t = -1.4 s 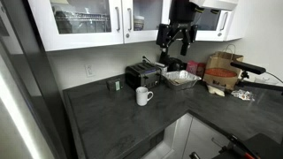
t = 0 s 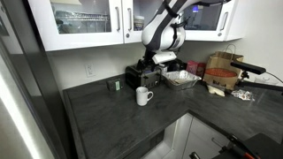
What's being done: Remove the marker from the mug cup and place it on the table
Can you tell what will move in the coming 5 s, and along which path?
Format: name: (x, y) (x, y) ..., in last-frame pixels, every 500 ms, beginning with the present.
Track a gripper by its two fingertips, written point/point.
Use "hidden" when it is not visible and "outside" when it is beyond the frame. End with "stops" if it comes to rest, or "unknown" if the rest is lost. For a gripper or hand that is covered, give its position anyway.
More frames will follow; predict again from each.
gripper: (152, 71)/(141, 74) (142, 77)/(134, 82) (141, 82)/(136, 86) (142, 86)/(138, 89) (142, 87)/(138, 90) (141, 90)/(138, 91) (141, 89)/(138, 91) (143, 90)/(140, 92) (141, 92)/(138, 93) (140, 93)/(139, 93) (140, 89)/(139, 90)

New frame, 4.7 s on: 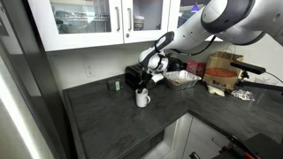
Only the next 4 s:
marker with orange cap: hidden (141, 92) (139, 83) (137, 87) (134, 93) (131, 106) (134, 110) (134, 111) (134, 113)
gripper: (140, 92)/(139, 93) (140, 86)/(139, 87) (138, 75)/(137, 77) (134, 70)/(133, 71) (134, 84)/(132, 85) (128, 97)/(126, 98) (131, 103)/(128, 104) (128, 106)/(126, 107) (129, 102)/(123, 106)

